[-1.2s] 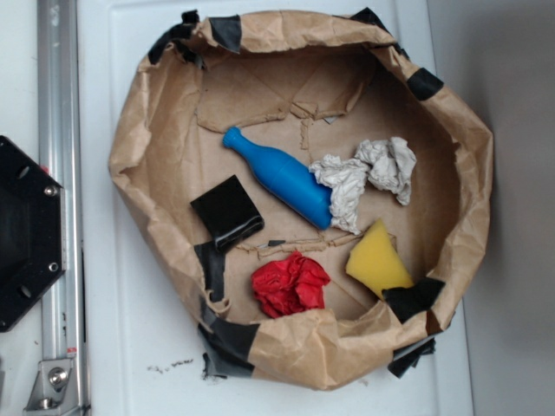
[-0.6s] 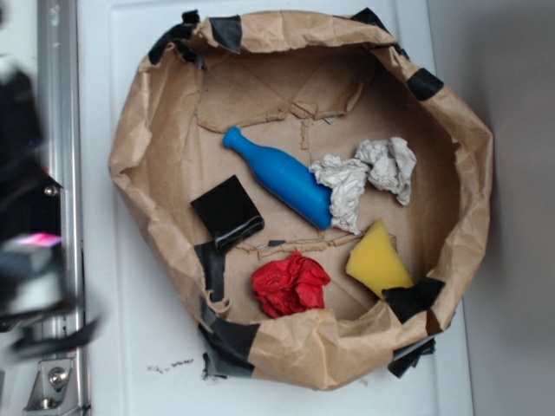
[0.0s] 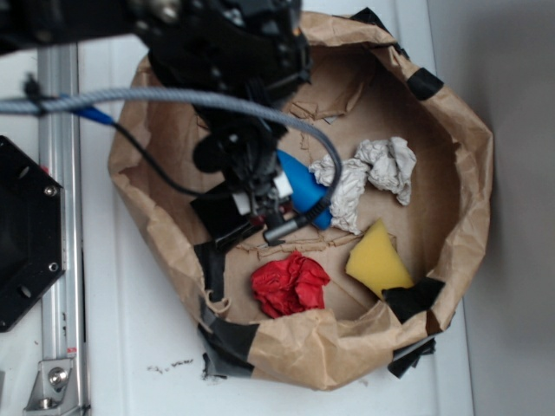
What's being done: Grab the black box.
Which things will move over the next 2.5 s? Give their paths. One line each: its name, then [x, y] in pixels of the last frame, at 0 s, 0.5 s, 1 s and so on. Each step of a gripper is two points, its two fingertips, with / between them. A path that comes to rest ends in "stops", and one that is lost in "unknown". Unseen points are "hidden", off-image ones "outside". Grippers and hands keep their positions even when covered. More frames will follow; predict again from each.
black box: [227, 212] [228, 211] [229, 209] [232, 206] [236, 201] [250, 209]
black robot gripper: [222, 158]/[274, 142] [206, 203]/[265, 208] [196, 213]/[256, 211] [198, 214]/[257, 200] [202, 211]/[258, 187] [223, 217]/[277, 205]

